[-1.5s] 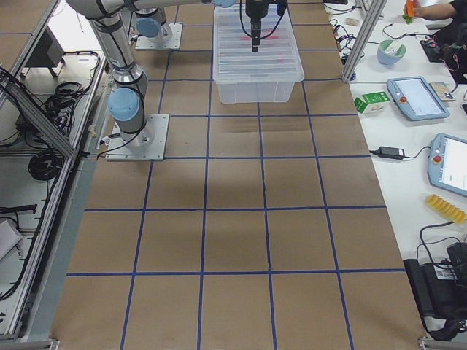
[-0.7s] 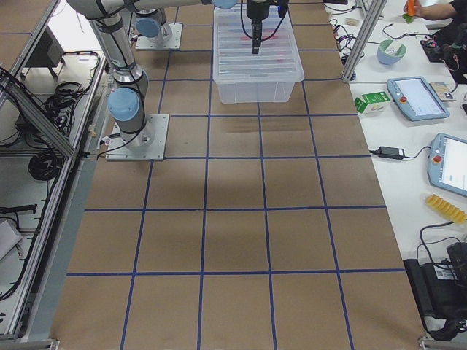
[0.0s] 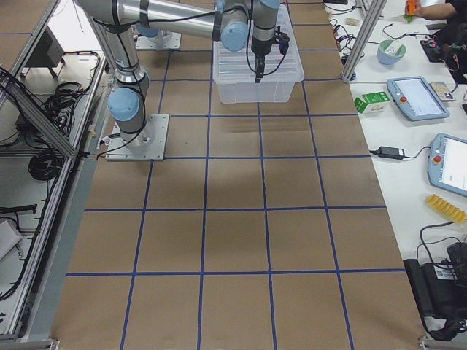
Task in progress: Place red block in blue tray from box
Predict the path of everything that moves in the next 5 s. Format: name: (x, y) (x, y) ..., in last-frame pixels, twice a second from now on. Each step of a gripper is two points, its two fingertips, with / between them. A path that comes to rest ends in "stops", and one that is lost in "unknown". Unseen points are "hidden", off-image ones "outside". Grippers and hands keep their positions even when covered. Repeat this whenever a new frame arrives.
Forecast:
clear plastic box lid: (256, 41) (256, 43) (257, 45) (257, 52) (258, 60) (258, 66) stops
robot's left gripper: outside outside outside outside outside outside/(252, 4) (247, 8)/(250, 17) (245, 15)/(248, 24) (243, 24)/(247, 32) (241, 32)/(246, 41) (241, 34)/(245, 43)
robot's right gripper: (257, 66)/(258, 81) (257, 80)/(258, 94) (259, 86)/(260, 100) (261, 97)/(262, 111) (260, 106)/(262, 120) (260, 109)/(262, 123) (259, 109)/(261, 124) (262, 109)/(264, 124) (264, 79)/(266, 95) (256, 50)/(257, 65) (254, 47)/(256, 62)

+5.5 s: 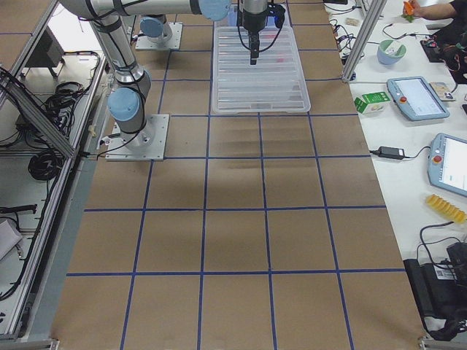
robot's left gripper: (238, 37)/(242, 45) (240, 40)/(242, 43) (248, 30)/(249, 33) (253, 8)/(255, 11) outside outside (252, 2)/(252, 5) (251, 10)/(251, 13) (251, 13)/(251, 16) (254, 7)/(254, 13) outside
robot's right gripper: (252, 49)/(254, 64) (252, 50)/(254, 64) (252, 49)/(254, 64) (252, 49)/(254, 64) (252, 50)/(254, 64) (252, 50)/(254, 64) (252, 50)/(253, 65) (251, 51)/(253, 65) (253, 54)/(255, 68) (257, 87)/(260, 104) (259, 120)/(262, 136)

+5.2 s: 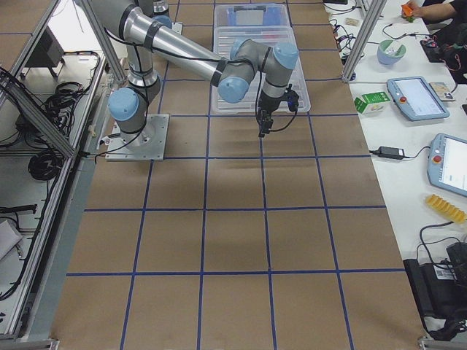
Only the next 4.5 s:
clear plastic box lid: (258, 67) (258, 58) (257, 50) (256, 41) stops
robot's right gripper: (259, 121)/(261, 137) (261, 114)/(263, 130) (261, 96)/(264, 111) (260, 85)/(263, 99) (261, 83)/(264, 96) (262, 57)/(264, 72) (255, 43)/(257, 57) stops

